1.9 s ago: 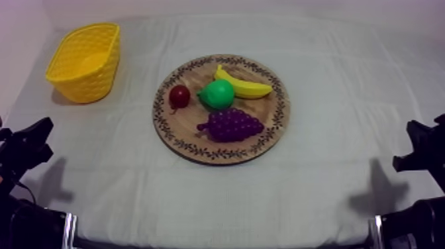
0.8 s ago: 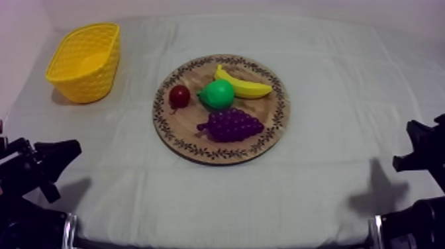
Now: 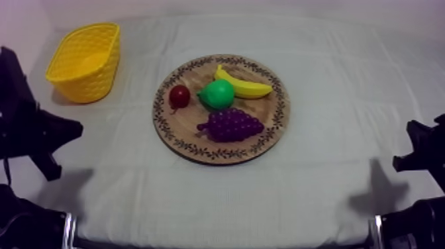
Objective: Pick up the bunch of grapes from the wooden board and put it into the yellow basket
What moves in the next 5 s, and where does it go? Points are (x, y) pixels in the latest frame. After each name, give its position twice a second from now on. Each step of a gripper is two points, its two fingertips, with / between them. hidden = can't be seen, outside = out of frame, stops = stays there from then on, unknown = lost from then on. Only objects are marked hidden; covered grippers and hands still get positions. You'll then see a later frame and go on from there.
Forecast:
robot's left gripper: (76, 133)/(76, 133) (95, 101)/(95, 101) (161, 83)/(161, 83) (228, 82)/(228, 82) (242, 80)/(242, 80) (225, 63)/(238, 96) (222, 57)/(241, 113) (217, 83)/(233, 135) (219, 96)/(234, 143) (224, 101)/(238, 144) (220, 106)/(234, 146)

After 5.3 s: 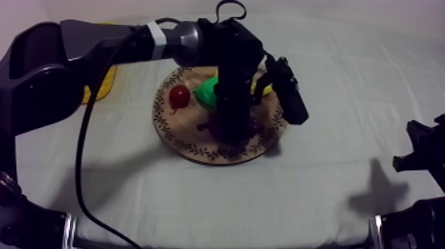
purple bunch of grapes: (232, 125) (233, 123) (234, 118) (232, 101) (231, 86) (211, 64) (164, 28) (110, 12) (78, 16) (69, 25) (76, 41)
robot's left gripper: (222, 108)/(235, 143) (226, 109)/(238, 136) (225, 105)/(238, 132) (222, 88)/(236, 118) (220, 66)/(238, 103) (207, 52)/(227, 88) (153, 24)/(174, 48) (99, 14)/(121, 27) (60, 18)/(83, 22) (58, 29)/(82, 31) (66, 47)/(89, 48)

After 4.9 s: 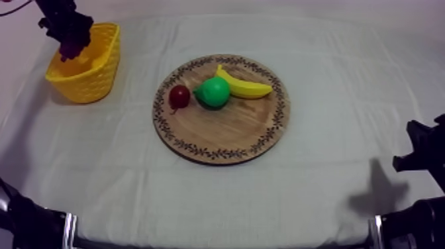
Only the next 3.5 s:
purple bunch of grapes: (76, 39) (78, 50) (92, 67) stops
robot's left gripper: (66, 44)/(89, 46) (67, 56)/(91, 56) (61, 58)/(94, 54) (52, 51)/(85, 48) (40, 51)/(63, 50) (35, 72)/(45, 73) (40, 112)/(41, 112) (45, 130)/(45, 130)

